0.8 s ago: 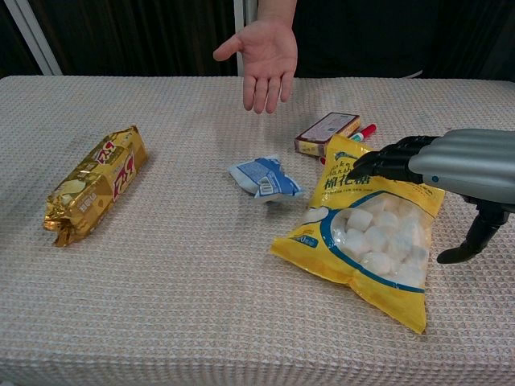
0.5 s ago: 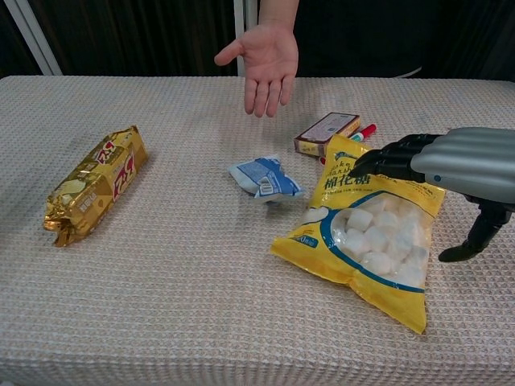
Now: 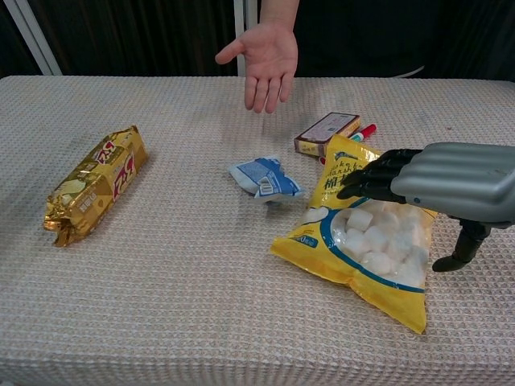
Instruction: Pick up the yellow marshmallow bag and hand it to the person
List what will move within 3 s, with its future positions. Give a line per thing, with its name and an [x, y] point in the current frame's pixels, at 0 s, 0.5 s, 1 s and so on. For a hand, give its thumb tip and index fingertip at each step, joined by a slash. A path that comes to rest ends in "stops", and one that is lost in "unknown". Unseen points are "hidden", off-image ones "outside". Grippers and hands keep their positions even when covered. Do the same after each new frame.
yellow marshmallow bag: [367, 232] [352, 226] [372, 213] [344, 67] [319, 54] [300, 43] [299, 40]
right robot hand: [434, 268]/[338, 196] [395, 268]/[301, 201] [401, 240]/[332, 191] [378, 93]/[315, 29] [339, 79]/[307, 23] [318, 57]/[310, 14] [356, 20]/[342, 0]
human hand on the left: [216, 60]/[249, 109] [217, 57]/[251, 106] [220, 60]/[256, 109] [229, 63]/[269, 113] [242, 49]/[285, 99] [252, 38]/[297, 86] [251, 35]/[295, 84]

